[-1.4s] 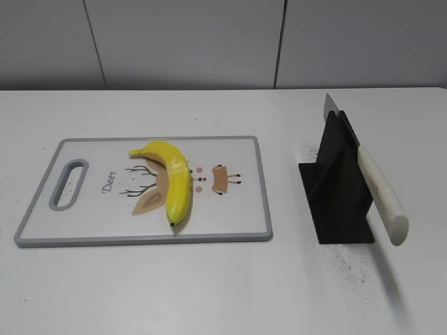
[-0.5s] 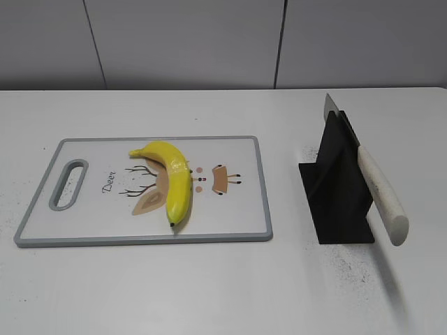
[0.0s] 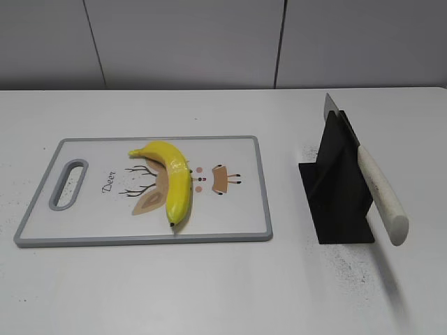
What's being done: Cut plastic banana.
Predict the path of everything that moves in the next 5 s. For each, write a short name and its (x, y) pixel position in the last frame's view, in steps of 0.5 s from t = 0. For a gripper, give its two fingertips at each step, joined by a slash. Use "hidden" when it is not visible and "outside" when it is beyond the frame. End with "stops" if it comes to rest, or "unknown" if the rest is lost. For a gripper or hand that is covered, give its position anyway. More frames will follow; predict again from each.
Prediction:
white-handled kitchen knife: (365, 168) (365, 168) (365, 168) (365, 168) (365, 168) (370, 168) (387, 125) (393, 61) (346, 24) (274, 53) (220, 84)
robot's left gripper: outside outside outside outside outside outside outside outside outside outside (95, 52)/(101, 91)
robot's right gripper: outside outside outside (362, 182)/(414, 179) (352, 215)/(385, 215) (362, 215)/(376, 215) (394, 165)/(410, 167) (420, 99)/(436, 99) (370, 46)/(381, 40) (302, 63)/(306, 55) (259, 95)/(258, 87)

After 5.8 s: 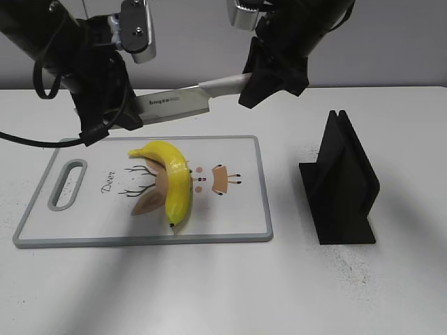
white-handled kitchen knife: (191, 100) (183, 109) (193, 135) (208, 157) (199, 130) (189, 99) (204, 98) (230, 103) (256, 52) (290, 21) (350, 42)
robot's left gripper: (139, 113)/(139, 128) (138, 122)/(138, 122) (153, 147)/(153, 147) (163, 177)/(163, 177) (156, 151)/(156, 151) (145, 122)/(145, 122) (143, 107)/(144, 141) (120, 10)/(129, 61) outside outside outside
robot's right gripper: (238, 102)/(237, 94) (242, 114)/(241, 107) (253, 149)/(253, 142) (256, 175)/(256, 167) (253, 142)/(254, 135) (252, 113)/(253, 104) (256, 112)/(257, 104) (265, 106)/(266, 100) (272, 72)/(278, 67) (298, 12)/(310, 11) (365, 53)/(379, 52)

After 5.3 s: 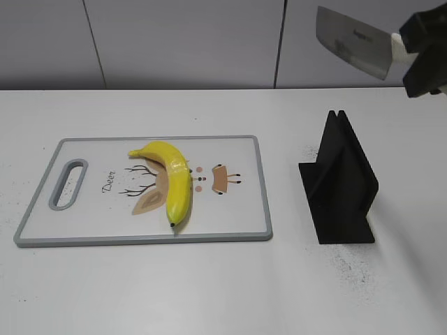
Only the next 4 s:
white-handled kitchen knife: (383, 54) (397, 90) (387, 117) (377, 144) (362, 163) stops
robot's right gripper: (412, 83)/(428, 82) (427, 140)/(444, 141) (396, 140)/(411, 142) (373, 163)/(387, 164) (356, 177)/(384, 179) (385, 173)/(442, 167) outside outside outside

